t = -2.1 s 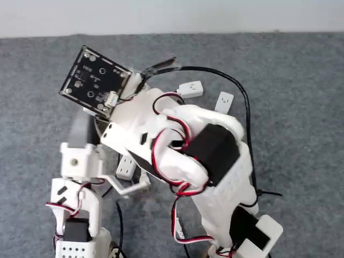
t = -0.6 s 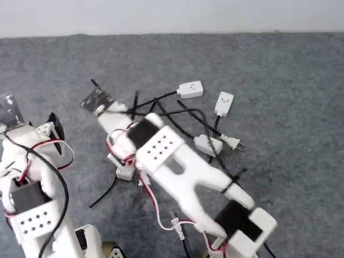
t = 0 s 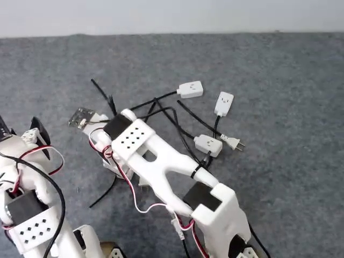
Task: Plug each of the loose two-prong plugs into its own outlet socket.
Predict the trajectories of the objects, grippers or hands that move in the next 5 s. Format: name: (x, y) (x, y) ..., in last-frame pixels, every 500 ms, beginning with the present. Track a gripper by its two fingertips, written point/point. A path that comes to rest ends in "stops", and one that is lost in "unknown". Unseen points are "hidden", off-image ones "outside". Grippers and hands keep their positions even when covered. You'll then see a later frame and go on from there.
white outlet socket: (126, 168) (126, 168) (126, 169) (125, 169) (126, 172) (124, 172) (120, 165) (119, 154) (119, 142) (119, 136) (119, 130)
white two-prong plug: (144, 180) (144, 180) (144, 180) (144, 180) hidden hidden (153, 176) (153, 176) hidden (154, 178) (154, 178)
left gripper: (12, 128)/(34, 117) (11, 128)/(33, 117) (9, 132)/(31, 120) (7, 134)/(29, 122) (7, 134)/(30, 122) (8, 134)/(30, 123) stops
right gripper: (114, 164)/(127, 150) (117, 168)/(129, 153) (118, 169)/(130, 154) (118, 170)/(131, 155) (124, 172)/(134, 158) (126, 172)/(135, 159) (121, 166)/(132, 155) (119, 156)/(133, 147) (120, 144)/(139, 138) (122, 136)/(144, 136) (125, 133)/(143, 137)

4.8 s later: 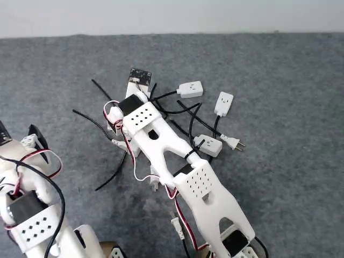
white outlet socket with plug attached: (134, 147) (126, 145) (125, 144) (126, 128) (139, 87) (154, 58) (241, 37) (276, 40) (281, 54) (297, 66) (310, 75)
white two-prong plug: (120, 144) (111, 142) (110, 142) (109, 128) (119, 91) (129, 71) (206, 50) hidden hidden hidden (313, 86)
white outlet socket: (119, 132) (118, 128) (118, 127) (110, 117) stops
left gripper: (9, 135)/(32, 124) (9, 135)/(32, 124) (9, 135)/(32, 124) (9, 137)/(33, 125) (10, 137)/(34, 126) (10, 138)/(34, 126) (10, 138)/(34, 126) (10, 137)/(35, 126) (16, 136)/(40, 126) (25, 135)/(50, 126) (35, 134)/(59, 127)
right gripper: (125, 132)/(146, 137) (126, 133)/(139, 137) (126, 134)/(137, 138) (124, 119)/(136, 121) (137, 83)/(149, 83) (147, 42)/(164, 42) (240, 14)/(260, 19) (283, 7)/(310, 13) (246, 25)/(275, 28) (186, 54)/(215, 52) (145, 84)/(173, 78)

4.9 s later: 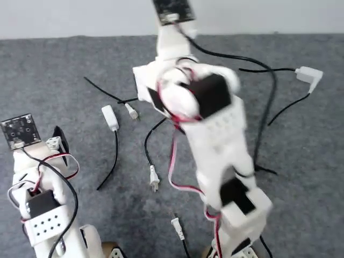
left gripper: (33, 134)/(57, 126) (44, 137)/(68, 130) (64, 132)/(87, 129) (73, 134)/(94, 134) (76, 139)/(97, 139) (78, 141)/(98, 142) (80, 144)/(99, 145) stops
right gripper: (139, 76)/(167, 71) (171, 114)/(199, 108) (189, 140)/(212, 135) (189, 142)/(212, 139) (188, 140)/(212, 137) (190, 147)/(213, 144) (193, 154)/(214, 151) (196, 156)/(217, 153) stops

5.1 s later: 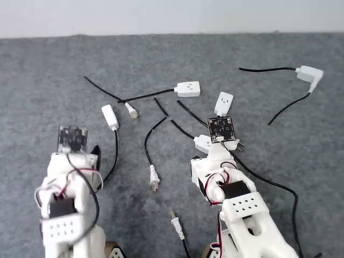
left gripper: (77, 144)/(97, 145) (84, 152)/(104, 154) stops
right gripper: (196, 156)/(217, 153) (196, 156)/(217, 153) (195, 157)/(216, 153) (196, 156)/(216, 151) (200, 151)/(222, 146) (208, 160)/(229, 149) (235, 147)/(266, 134) (233, 154)/(262, 133) (228, 160)/(251, 138) (217, 162)/(238, 135) (216, 161)/(236, 132)

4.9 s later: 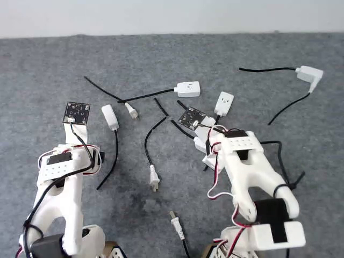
white outlet socket: (208, 145) (209, 145) (211, 140) (212, 139) (211, 140) (206, 147) (192, 164) (192, 164) (192, 164) (192, 164) hidden
white two-prong plug: hidden hidden hidden hidden hidden hidden hidden (193, 121) (186, 98) (187, 93) (154, 98)
left gripper: (83, 151)/(103, 153) (83, 151)/(103, 153) (83, 151)/(103, 153) (83, 151)/(103, 153) (83, 151)/(103, 153) (83, 151)/(103, 153) (83, 151)/(103, 153) (83, 152)/(104, 154) (83, 141)/(104, 144) (111, 121)/(141, 131) (134, 141)/(161, 161)
right gripper: (216, 163)/(236, 133) (216, 154)/(236, 126) (226, 151)/(243, 123) (231, 155)/(247, 126) (227, 152)/(242, 126) (221, 159)/(235, 132) (209, 167)/(215, 142) (197, 126)/(206, 118) (185, 114)/(195, 104) (177, 99)/(194, 88) (143, 105)/(160, 90)

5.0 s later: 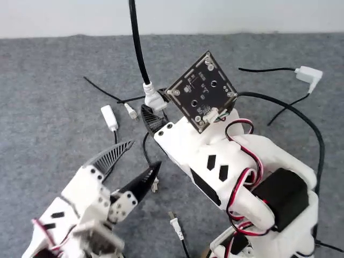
white two-prong plug: (154, 98) (123, 113) (127, 129) (131, 137) (139, 142) (145, 153) (145, 153) (145, 162) (184, 123) hidden hidden
left gripper: (134, 141)/(161, 161) (143, 161)/(168, 185) (141, 157)/(166, 185) (143, 156)/(168, 185) (146, 156)/(170, 183) (147, 155)/(170, 181) (150, 155)/(173, 182) (142, 130)/(164, 149) (120, 127)/(143, 139) (101, 122)/(125, 128) (95, 119)/(120, 124)
right gripper: (143, 105)/(160, 90) (114, 124)/(130, 105) (118, 139)/(130, 119) (122, 146)/(133, 126) (128, 149)/(140, 131) (138, 158)/(146, 144) (139, 160)/(146, 146) (141, 169)/(150, 156) (179, 128)/(188, 117) (216, 101)/(226, 94) (229, 93)/(238, 86)

